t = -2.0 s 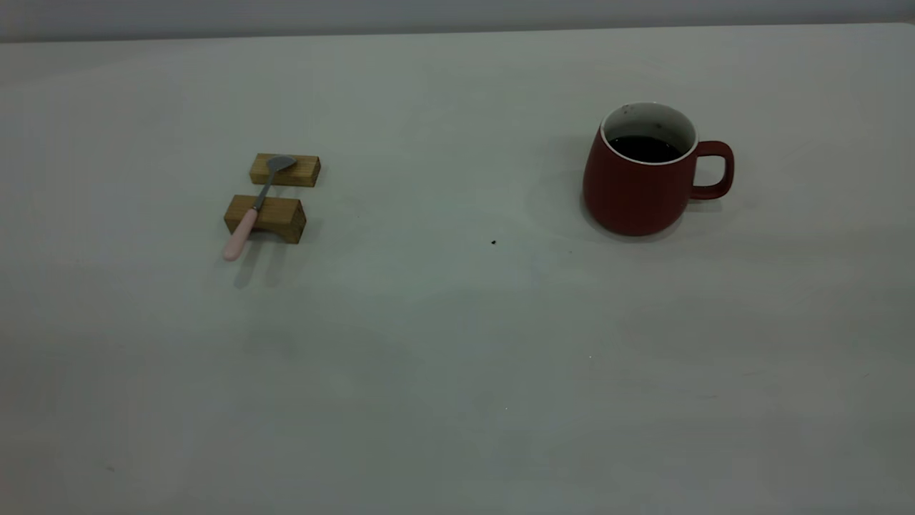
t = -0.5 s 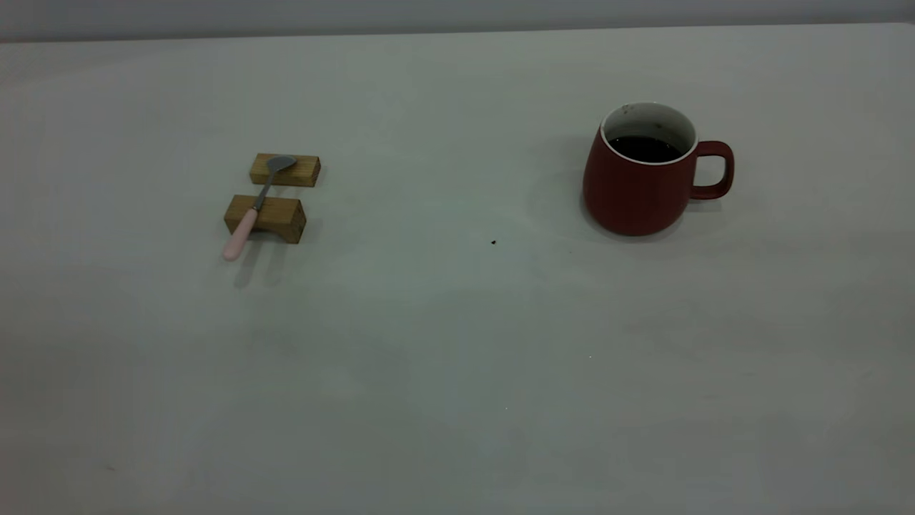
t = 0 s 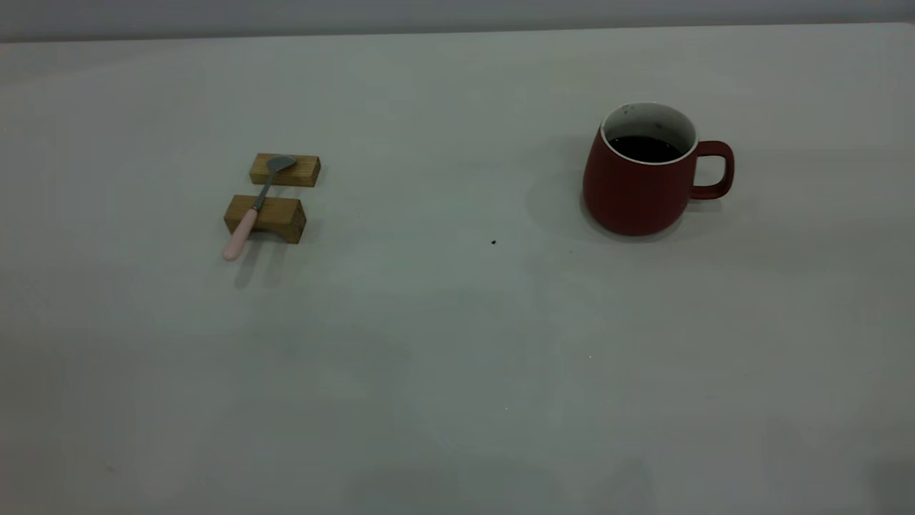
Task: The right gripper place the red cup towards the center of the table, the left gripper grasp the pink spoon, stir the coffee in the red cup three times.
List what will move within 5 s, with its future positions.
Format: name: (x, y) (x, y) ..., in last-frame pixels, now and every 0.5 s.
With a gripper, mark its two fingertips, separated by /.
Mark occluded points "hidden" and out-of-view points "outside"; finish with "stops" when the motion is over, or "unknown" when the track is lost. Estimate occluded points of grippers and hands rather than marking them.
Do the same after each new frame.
red cup: (649, 169) (649, 169) (649, 169) (649, 169) (649, 169) (613, 162) (527, 168) (457, 173) stops
robot's right gripper: outside outside (820, 108)/(878, 80) (766, 159)/(776, 114) (722, 190)/(725, 143) (672, 194)/(674, 147) (571, 197)/(572, 148) (499, 195)/(502, 145) (559, 50)/(604, 31) outside outside

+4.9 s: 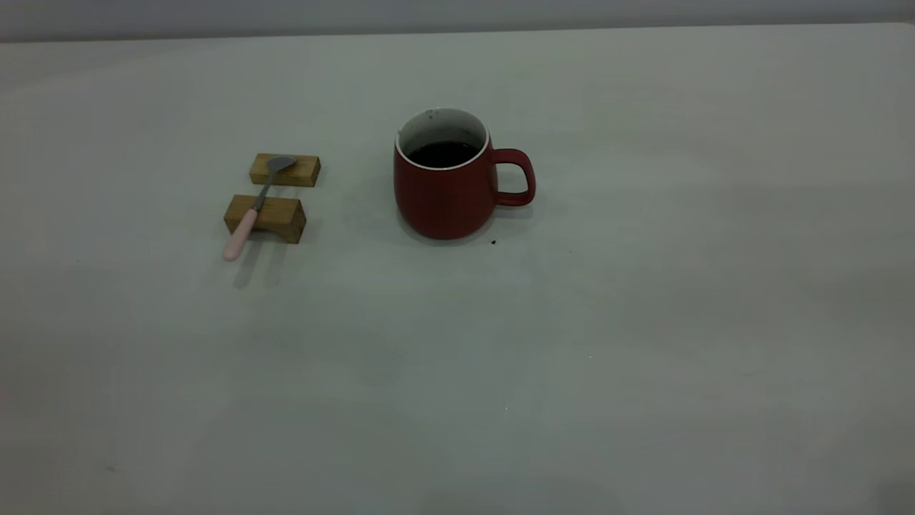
pink-handled spoon: (256, 209) (256, 209) (256, 209) (256, 209) (256, 209) (256, 209) (256, 209) (256, 209) (256, 209) (250, 189) (326, 84)
robot's left gripper: outside outside outside outside outside outside (66, 154)/(136, 151) (191, 204)/(250, 204) (211, 250)/(267, 250) (233, 254)/(249, 253) (345, 125)/(358, 110)

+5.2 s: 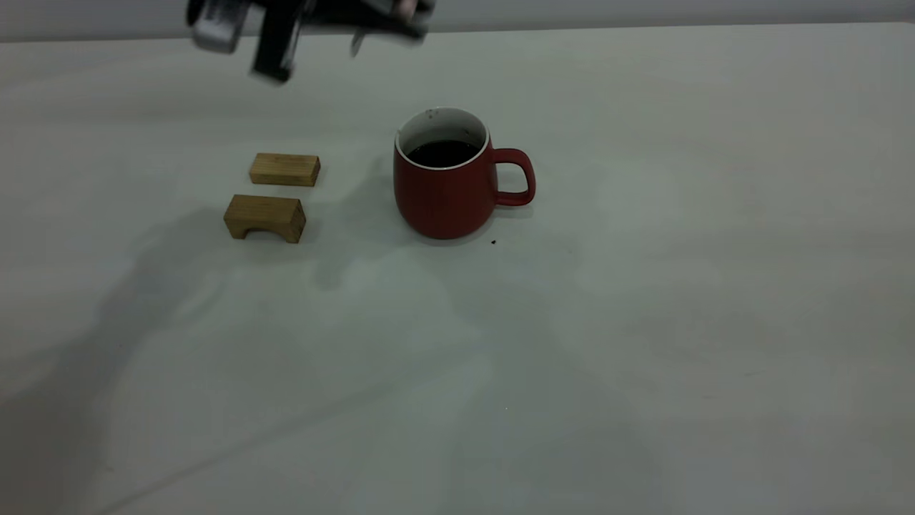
pink-handled spoon: (383, 20) (418, 12) (455, 60) (473, 101) (473, 90) (465, 126) (447, 113) (437, 120) (429, 128) (437, 139) (459, 144)
robot's left gripper: (424, 28)/(430, 8) outside outside (508, 71)/(502, 64) (521, 52)/(515, 45) (484, 102)/(479, 96) (524, 76)/(518, 67) (487, 113)/(484, 107) (464, 90)/(459, 86) (469, 96)/(464, 90) (446, 122)/(458, 71)

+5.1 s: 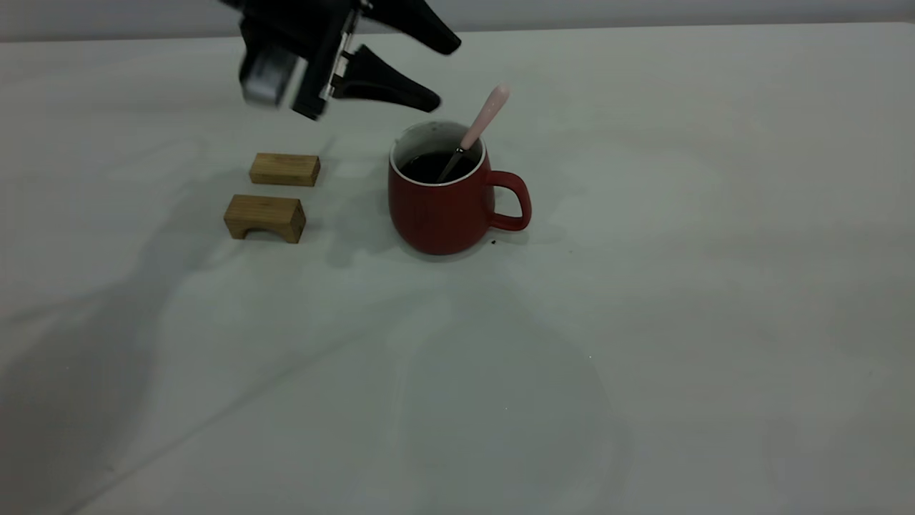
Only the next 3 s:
robot's left gripper: (437, 106)/(458, 48) outside outside outside outside outside outside

